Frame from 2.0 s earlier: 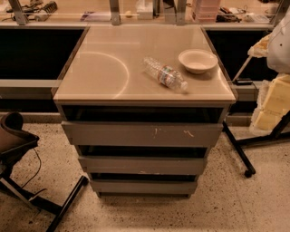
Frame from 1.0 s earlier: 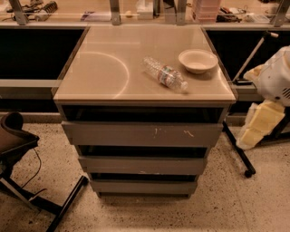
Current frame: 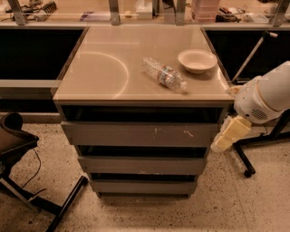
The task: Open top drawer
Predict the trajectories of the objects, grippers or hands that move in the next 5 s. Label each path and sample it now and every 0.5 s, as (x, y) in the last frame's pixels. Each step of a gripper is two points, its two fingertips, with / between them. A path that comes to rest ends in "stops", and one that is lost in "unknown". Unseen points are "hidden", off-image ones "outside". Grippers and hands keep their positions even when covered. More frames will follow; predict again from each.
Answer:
white gripper with yellow padded fingers: (226, 92)/(214, 149) (213, 98)/(200, 157) (182, 113)/(171, 174) (183, 109)/(169, 169) (188, 109)/(172, 162) (194, 109)/(175, 155) (193, 109)/(173, 156) (193, 115)/(173, 162) (193, 117)/(170, 165) (189, 117)/(167, 164) (180, 116)/(163, 161)

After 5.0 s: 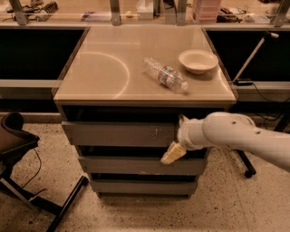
grey top drawer: (143, 116) (143, 116) (143, 116) (143, 117) (143, 117) (143, 118) (142, 121) (142, 122) (142, 124) (142, 125) (142, 126)
white gripper with yellow padded fingers: (180, 116)/(163, 161) (182, 115)/(164, 159) (184, 114)/(164, 158) (184, 114)/(166, 154) (182, 117)/(167, 147) (179, 120)/(169, 140) (179, 124)/(170, 141) (178, 126)/(170, 143) (176, 128)/(169, 145) (176, 131)/(170, 147) (176, 133)/(170, 149)

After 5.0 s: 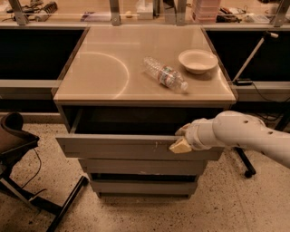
grey top drawer: (142, 126) (142, 129) (141, 133) (141, 134) (141, 136) (141, 137) (141, 137) (141, 140) (141, 142) (141, 144) (141, 145)
white gripper with yellow padded fingers: (176, 133)/(170, 149) (176, 137)/(170, 152) (176, 142)/(170, 158) (177, 143)/(171, 160) (177, 146)/(171, 162) (177, 147)/(171, 164) (177, 147)/(171, 164) (178, 152)/(172, 169) (179, 154)/(173, 172) (180, 156)/(174, 175) (181, 158)/(174, 176)

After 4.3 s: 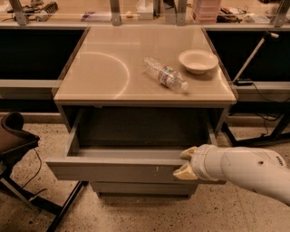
grey top drawer: (141, 143) (141, 145) (141, 146) (140, 147) (140, 149) (140, 150) (140, 152) (140, 153) (140, 155) stops
white gripper with yellow padded fingers: (180, 155)/(174, 174) (180, 157)/(174, 176) (181, 159)/(175, 178) (181, 160)/(175, 179) (182, 163)/(176, 182) (183, 164)/(176, 184) (184, 167)/(178, 187) (184, 168)/(178, 188) (184, 170)/(178, 191) (184, 171)/(178, 192) (185, 173)/(178, 193)

